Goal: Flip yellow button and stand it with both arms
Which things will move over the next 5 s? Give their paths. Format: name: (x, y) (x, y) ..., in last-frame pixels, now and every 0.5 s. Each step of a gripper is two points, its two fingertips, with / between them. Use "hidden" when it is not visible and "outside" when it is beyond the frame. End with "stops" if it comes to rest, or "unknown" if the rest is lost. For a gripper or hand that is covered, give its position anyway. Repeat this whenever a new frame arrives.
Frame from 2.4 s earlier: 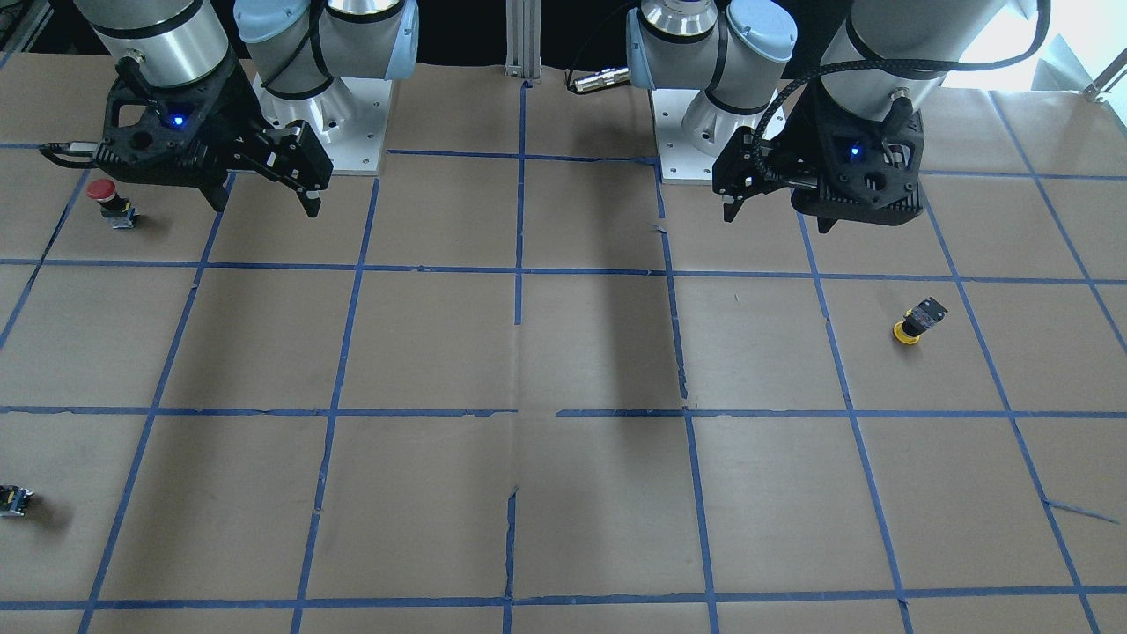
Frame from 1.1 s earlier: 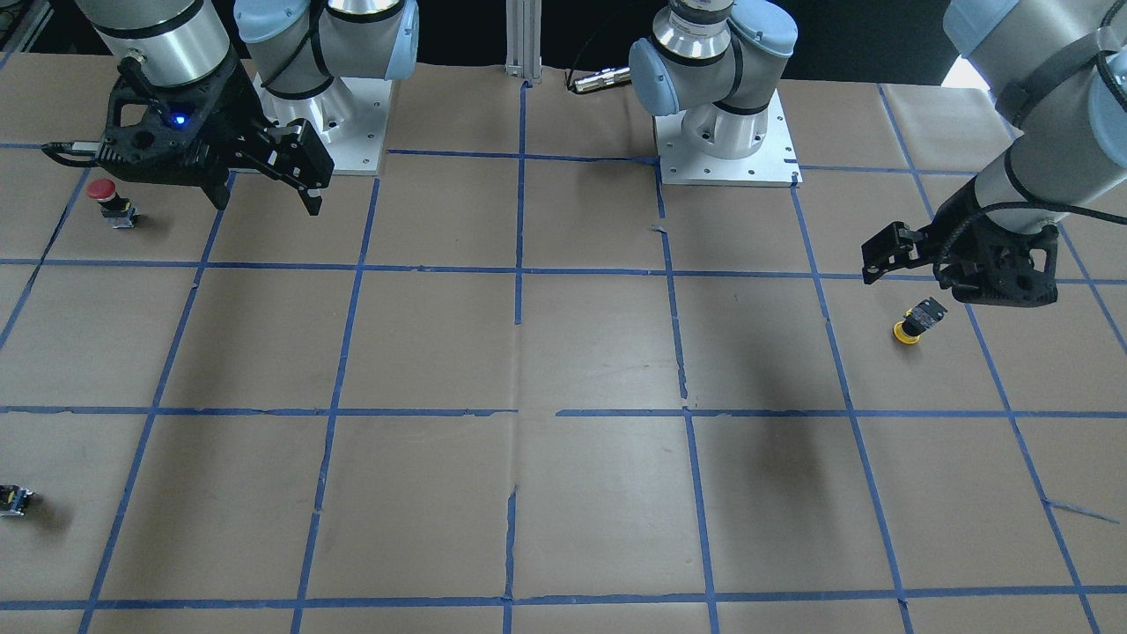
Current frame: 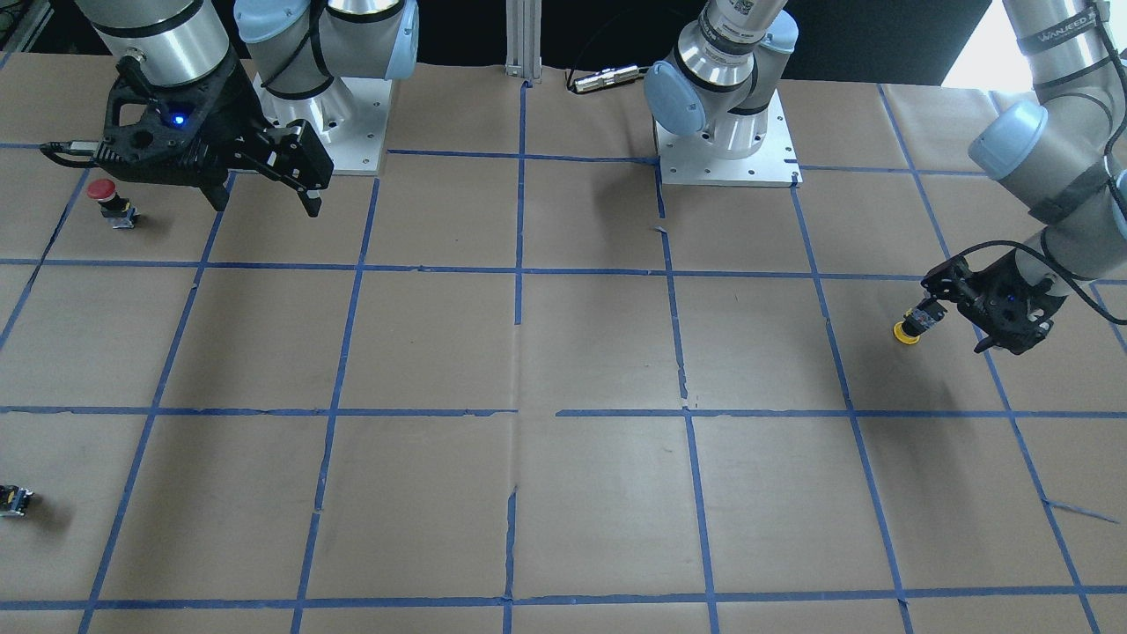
yellow push button: (919, 321) (919, 321) (921, 322) (924, 325) (845, 297) (756, 264) (628, 195) (525, 124) (477, 79) stops
robot's left gripper: (975, 345)/(923, 307) (954, 337)/(907, 297) (947, 334)/(905, 297) (941, 329)/(921, 312) (918, 317)/(898, 299) (805, 274)/(792, 256) (643, 207)/(633, 185) (532, 123)/(528, 92) (499, 97)/(494, 64) stops
robot's right gripper: (312, 210)/(227, 204) (313, 209)/(229, 204) (315, 210)/(231, 205) (315, 210)/(230, 206) (309, 206)/(222, 202) (306, 190)/(217, 185) (337, 193)/(271, 183) (334, 192)/(309, 172) (361, 161)/(361, 133) (403, 133)/(406, 100) (431, 130)/(432, 90)

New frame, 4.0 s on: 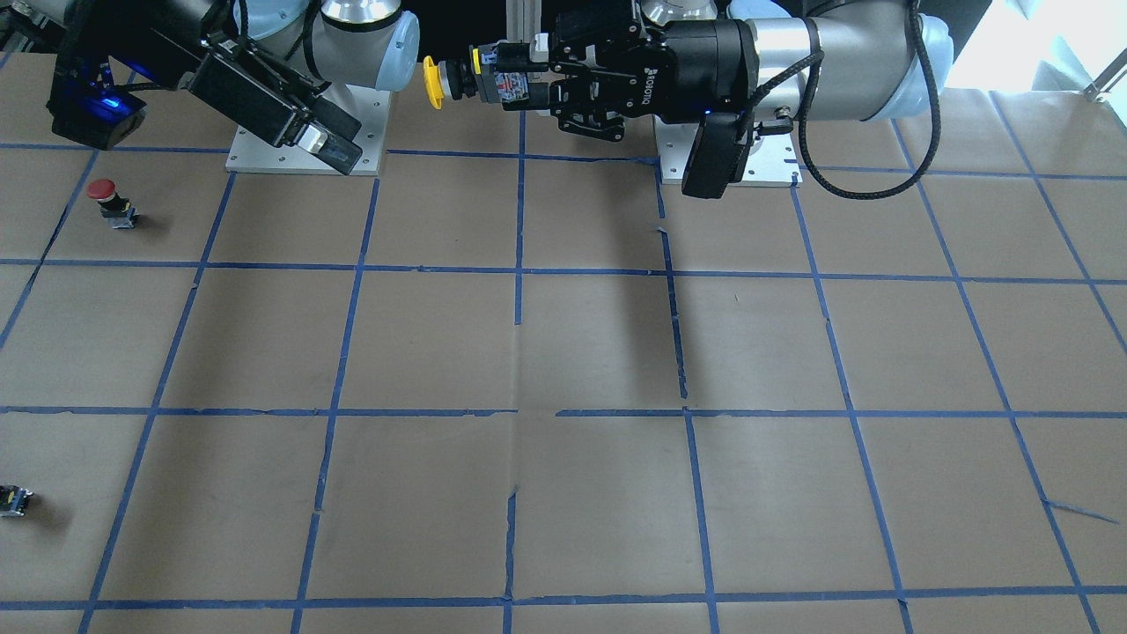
yellow push button: (477, 79) (475, 79) (473, 79) (471, 79) (468, 77) (465, 76) (440, 102) (372, 164) (292, 235) (212, 307) (141, 335)
robot's left gripper: (500, 97)/(495, 64) (495, 98)/(490, 65) (494, 97)/(490, 65) (494, 98)/(490, 66) (494, 98)/(490, 66) (498, 102)/(492, 63) (515, 112)/(505, 51) (557, 146)/(532, 93) (628, 221)/(582, 193) (695, 238)/(636, 222) (733, 233)/(665, 220)
robot's right gripper: (357, 162)/(358, 135) (401, 134)/(404, 101) (430, 130)/(431, 91) (441, 116)/(444, 77) (452, 115)/(454, 90) (454, 113)/(455, 95) (433, 132)/(435, 115) (351, 203)/(354, 188) (302, 281)/(297, 269) (225, 329)/(207, 329) (114, 360)/(92, 371)

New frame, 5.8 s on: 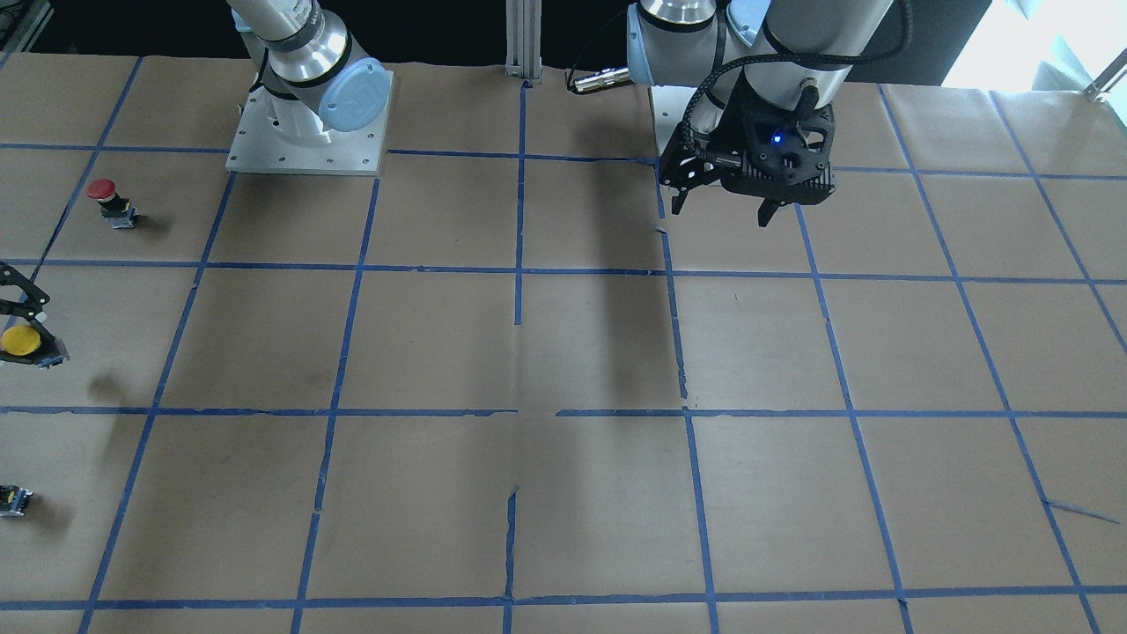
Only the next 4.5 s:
yellow push button: (32, 345) (42, 341) (52, 336) (62, 332) stops
robot's left gripper: (754, 221)/(676, 210) (826, 224)/(745, 222) (833, 224)/(752, 225) (816, 228)/(735, 227) stops
robot's right gripper: (54, 339)/(33, 361) (73, 335)/(56, 358) (72, 327)/(56, 349) (89, 325)/(78, 342) (91, 309)/(56, 355) (69, 292)/(14, 345) (85, 294)/(7, 328) (158, 276)/(70, 273) (268, 234)/(189, 215) (330, 203)/(250, 188)

